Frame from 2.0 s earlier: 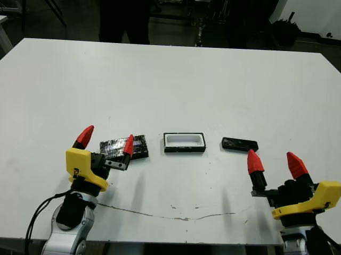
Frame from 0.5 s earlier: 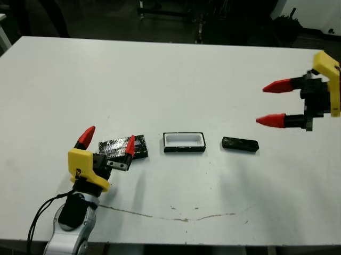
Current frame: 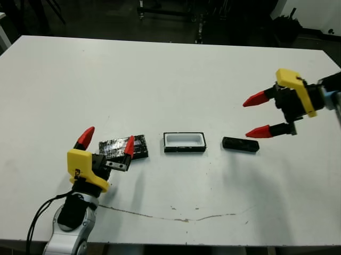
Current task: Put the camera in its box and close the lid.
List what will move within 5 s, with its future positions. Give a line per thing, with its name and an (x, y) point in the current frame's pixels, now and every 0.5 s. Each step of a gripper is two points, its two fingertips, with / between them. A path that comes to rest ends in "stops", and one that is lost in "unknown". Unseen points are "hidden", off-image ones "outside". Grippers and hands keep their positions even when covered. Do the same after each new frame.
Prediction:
small black camera: (240, 145) (240, 145) (240, 145) (240, 145) (240, 144) (240, 143) (243, 140) (241, 129) (221, 117) (191, 109) (182, 114)
right gripper: (246, 135)/(243, 106) (237, 138)/(237, 116) (235, 145)/(234, 121) (235, 151)/(233, 125) (231, 155)/(229, 131) (227, 147)/(229, 131) (230, 143)/(231, 131) (228, 129)/(232, 120) (208, 117)/(212, 107) (178, 110)/(181, 98) (169, 116)/(172, 103)

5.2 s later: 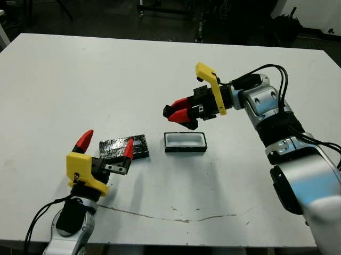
small black camera: (181, 117) (178, 127) (179, 133) (182, 135) (184, 137) (186, 138) (186, 138) stops
left gripper: (93, 130)/(132, 139) (94, 130)/(133, 138) (94, 130)/(133, 139) (94, 130)/(133, 139) (94, 131)/(133, 139) (94, 131)/(133, 139) (94, 131)/(133, 139) (95, 131)/(133, 139) (95, 131)/(133, 139) (93, 130)/(132, 139) (90, 115)/(126, 134)
right gripper: (168, 120)/(170, 107) (165, 129)/(168, 118) (166, 136)/(169, 125) (169, 139)/(171, 128) (172, 141)/(173, 130) (175, 143)/(176, 131) (179, 144)/(178, 132) (185, 148)/(183, 134) (188, 150)/(186, 128) (204, 129)/(211, 105) (233, 125)/(250, 112)

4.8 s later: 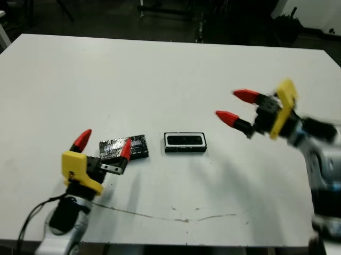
glossy black box lid: (124, 149) (124, 149) (124, 149) (124, 149) (124, 149) (124, 149) (124, 149) (124, 149) (124, 149) (126, 146) (130, 138)
left gripper: (91, 129)/(129, 139) (90, 94)/(120, 127) (103, 105)/(123, 139) (117, 115)/(126, 151) (120, 126)/(124, 162) (119, 128)/(122, 163) (119, 130)/(121, 164) (119, 135)/(120, 166) (118, 138)/(120, 167) (119, 137)/(123, 163) (121, 131)/(128, 154)
right gripper: (216, 112)/(233, 92) (260, 144)/(276, 140) (265, 147)/(275, 144) (270, 150)/(275, 148) (271, 151)/(275, 149) stops

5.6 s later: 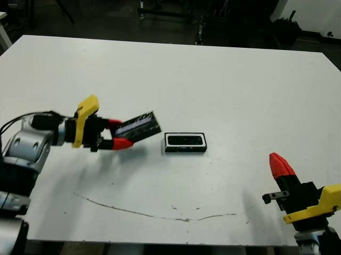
glossy black box lid: (136, 129) (153, 124) (160, 132) (162, 138) (165, 139) (172, 140) (180, 140) (187, 140) stops
left gripper: (124, 124)/(134, 143) (141, 117)/(149, 138) (149, 125)/(157, 145) (151, 131)/(156, 152) (153, 131)/(158, 153) (161, 131)/(165, 153) (169, 130)/(173, 154) (178, 130)/(180, 154) (185, 130)/(183, 155) (192, 129)/(187, 156) (196, 129)/(192, 158)
right gripper: (270, 154)/(274, 152) (267, 156)/(271, 154) (268, 155)/(272, 154) (268, 155)/(272, 153) (268, 155)/(272, 153) (267, 155)/(271, 154) (266, 156)/(270, 155) stops

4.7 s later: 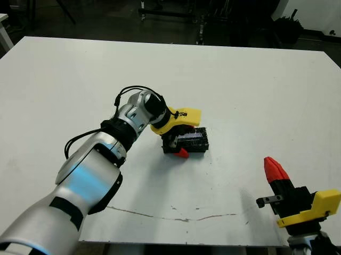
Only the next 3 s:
left gripper: (195, 129)/(189, 157) (197, 129)/(194, 158) (199, 128)/(200, 158) (198, 127)/(208, 151) (187, 124)/(199, 145) (148, 88)/(166, 110) (103, 94)/(126, 107)

